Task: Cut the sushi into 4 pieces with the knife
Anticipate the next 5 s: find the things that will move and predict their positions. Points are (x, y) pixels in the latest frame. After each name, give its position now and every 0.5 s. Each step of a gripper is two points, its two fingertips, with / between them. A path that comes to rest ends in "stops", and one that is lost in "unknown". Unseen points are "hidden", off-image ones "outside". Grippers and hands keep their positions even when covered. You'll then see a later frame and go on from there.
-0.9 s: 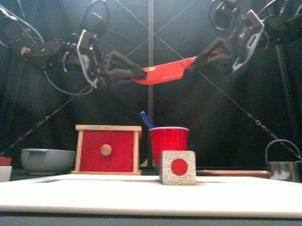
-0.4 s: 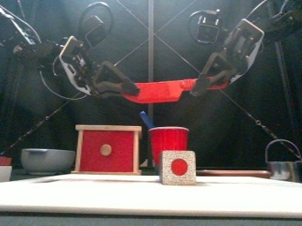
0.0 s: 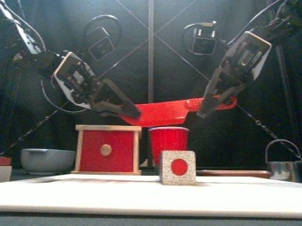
red plastic knife: (173, 110) (176, 135) (179, 147) (181, 159) (180, 163) (178, 142) (180, 137) (180, 151) (183, 164) (181, 156) (181, 117)
left gripper: (141, 115)/(138, 115) (143, 138)/(141, 137) (145, 150)/(143, 149) (147, 162)/(144, 160) (146, 166)/(144, 165) (144, 144)/(142, 143) (143, 139)/(141, 138) (141, 154)/(139, 152) (144, 167)/(142, 166) (145, 158)/(143, 157) (143, 117)/(141, 117)
right gripper: (202, 117)/(199, 115) (210, 144)/(206, 142) (215, 158)/(211, 155) (219, 172)/(215, 169) (215, 175)/(212, 172) (213, 152)/(210, 150) (218, 151)/(214, 148) (220, 166)/(216, 163) (225, 180)/(220, 177) (218, 170)/(214, 167) (221, 131)/(217, 128)

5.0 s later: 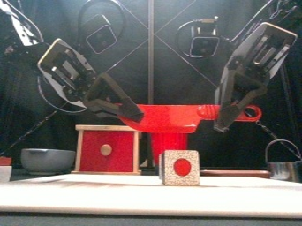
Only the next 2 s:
red plastic knife: (181, 117) (188, 135) (189, 163) (186, 163) (183, 164)
left gripper: (143, 117)/(141, 117) (148, 136)/(145, 135) (147, 168)/(144, 167) (145, 168)/(142, 166) (143, 168)/(141, 166)
right gripper: (221, 131)/(217, 128) (232, 151)/(226, 148) (235, 178)/(230, 175) (230, 179)/(225, 176) (225, 180)/(220, 177)

